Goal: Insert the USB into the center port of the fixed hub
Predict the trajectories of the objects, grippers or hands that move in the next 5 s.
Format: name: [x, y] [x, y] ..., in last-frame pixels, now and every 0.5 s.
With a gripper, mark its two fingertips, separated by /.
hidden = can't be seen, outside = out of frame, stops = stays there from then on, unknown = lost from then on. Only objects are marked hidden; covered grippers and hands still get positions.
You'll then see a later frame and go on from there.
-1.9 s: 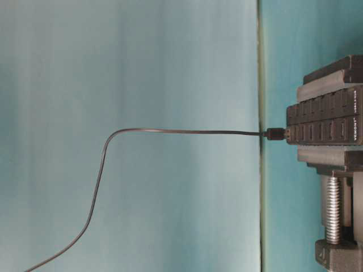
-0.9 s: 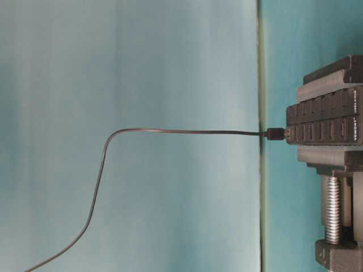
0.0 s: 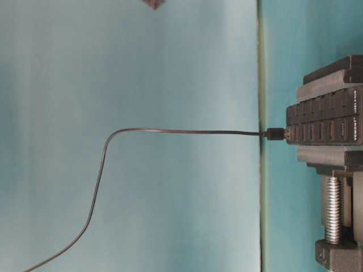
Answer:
robot's right gripper: [159, 0]/[159, 0] [178, 44]/[178, 44] [204, 78]/[204, 78] [236, 102]/[236, 102] [247, 119]/[247, 119] [249, 126]/[245, 126] [263, 139]/[240, 135] [273, 143]/[251, 137] [278, 142]/[260, 137] [272, 142]/[268, 141] [272, 142]/[269, 141]

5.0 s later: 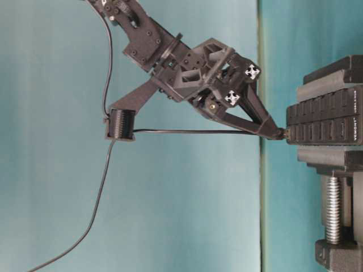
black USB plug with cable: [277, 134] [243, 131] [239, 132] [236, 132] [236, 134] [261, 134] [278, 134] [284, 135] [290, 135] [295, 131] [296, 129]
robot's right gripper: [272, 142]/[269, 141] [238, 138]/[236, 137] [223, 136]/[221, 136] [225, 138]/[223, 137] [228, 140]/[226, 139] [257, 142]/[254, 141] [270, 143]/[267, 142] [282, 144]/[279, 143] [285, 143]/[282, 143] [290, 140]/[287, 140] [294, 132]/[291, 132]

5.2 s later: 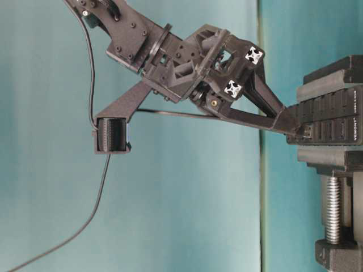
robot's right gripper: [294, 132]/[291, 132] [299, 137]/[295, 136] [302, 136]/[298, 136] [308, 134]/[305, 134] [314, 131]/[310, 130] [314, 132]/[309, 131] [324, 131]/[294, 130] [323, 131]/[294, 129] [297, 135]/[271, 132] [262, 118]/[242, 119] [229, 87]/[215, 92]

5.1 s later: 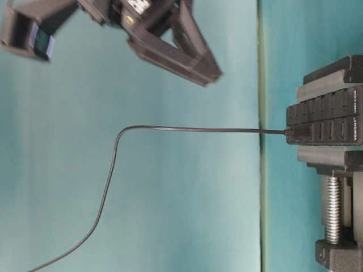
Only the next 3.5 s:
robot's right gripper: [223, 80]/[210, 86] [206, 64]/[196, 75] [213, 59]/[202, 71] [220, 55]/[208, 67] [241, 46]/[225, 61] stops

